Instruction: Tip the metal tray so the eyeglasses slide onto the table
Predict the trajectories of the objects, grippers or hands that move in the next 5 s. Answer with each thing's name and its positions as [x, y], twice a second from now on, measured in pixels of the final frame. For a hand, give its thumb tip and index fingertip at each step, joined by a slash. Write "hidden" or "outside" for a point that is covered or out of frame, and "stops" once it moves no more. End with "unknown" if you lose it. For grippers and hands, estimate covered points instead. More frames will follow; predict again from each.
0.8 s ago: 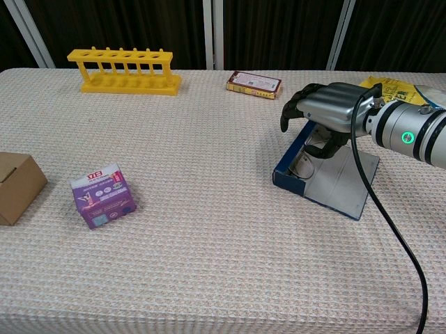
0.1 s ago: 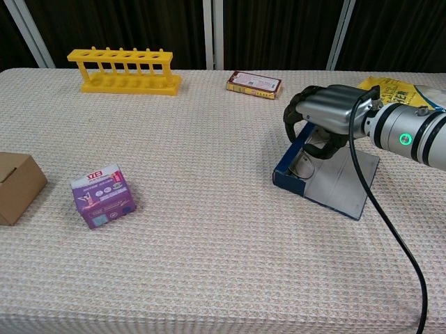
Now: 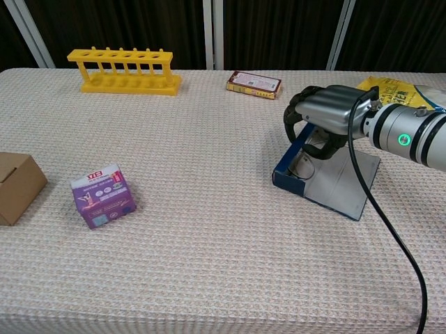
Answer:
blue and gray metal tray: [327, 170] [295, 153] [268, 136] [254, 129] [254, 134] stops
wire-rimmed eyeglasses: [309, 154] [285, 135] [274, 136] [279, 153] [279, 154] [279, 154] [279, 154] [276, 153] [263, 181] [253, 211] [253, 212]
five-fingered robot hand: [303, 147]/[293, 142] [281, 124]/[273, 118] [262, 103]/[257, 95] [252, 96]/[243, 70] [266, 104]/[249, 79] [280, 137]/[270, 123] [281, 150]/[277, 144] [276, 149]/[274, 145] [264, 176]/[262, 173] [290, 175]/[274, 149] [344, 133]/[309, 70]

